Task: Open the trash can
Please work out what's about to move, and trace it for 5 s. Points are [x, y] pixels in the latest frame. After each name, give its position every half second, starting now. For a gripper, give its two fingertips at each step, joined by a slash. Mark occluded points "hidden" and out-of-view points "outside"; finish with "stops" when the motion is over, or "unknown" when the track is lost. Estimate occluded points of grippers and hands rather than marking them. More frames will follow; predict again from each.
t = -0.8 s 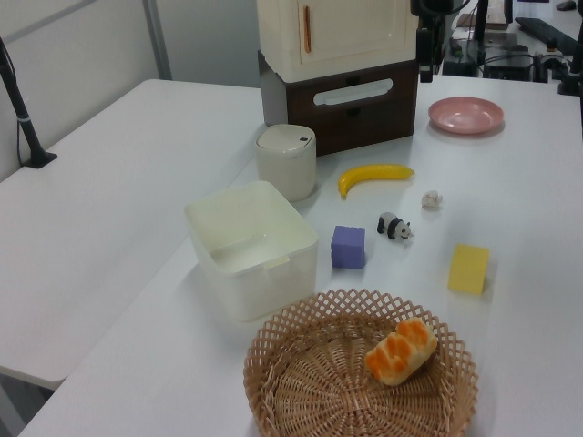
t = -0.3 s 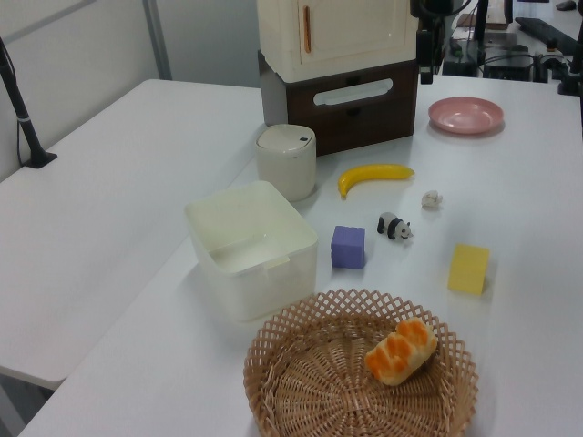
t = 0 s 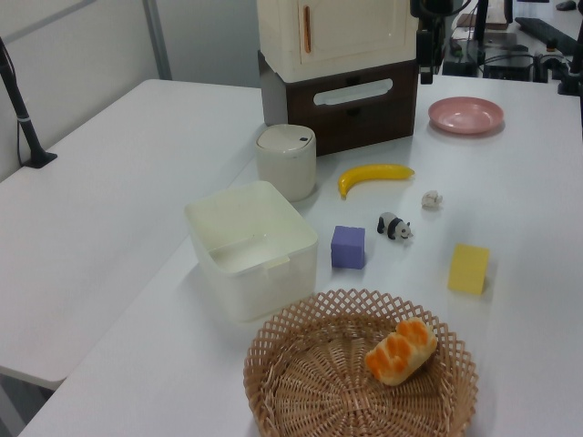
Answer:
gripper: [436, 67]/[427, 84] [436, 67]/[427, 84] [436, 67]/[427, 84] [436, 67]/[427, 84] [435, 70]/[428, 85] [432, 80]/[430, 85] [412, 81]/[411, 81] [346, 81]/[346, 81] [303, 106]/[303, 106] [303, 131]/[303, 131] [302, 138]/[302, 138]

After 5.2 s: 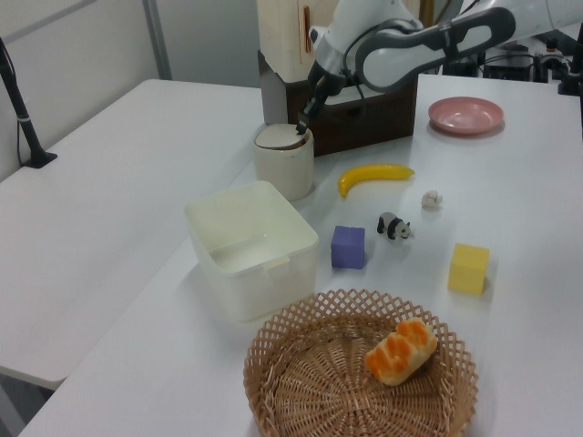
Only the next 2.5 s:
gripper: [300, 132]/[300, 132] [338, 97]/[338, 97] [395, 82]/[393, 84] [430, 62]/[420, 78] [434, 57]/[423, 75] [435, 56]/[424, 73]

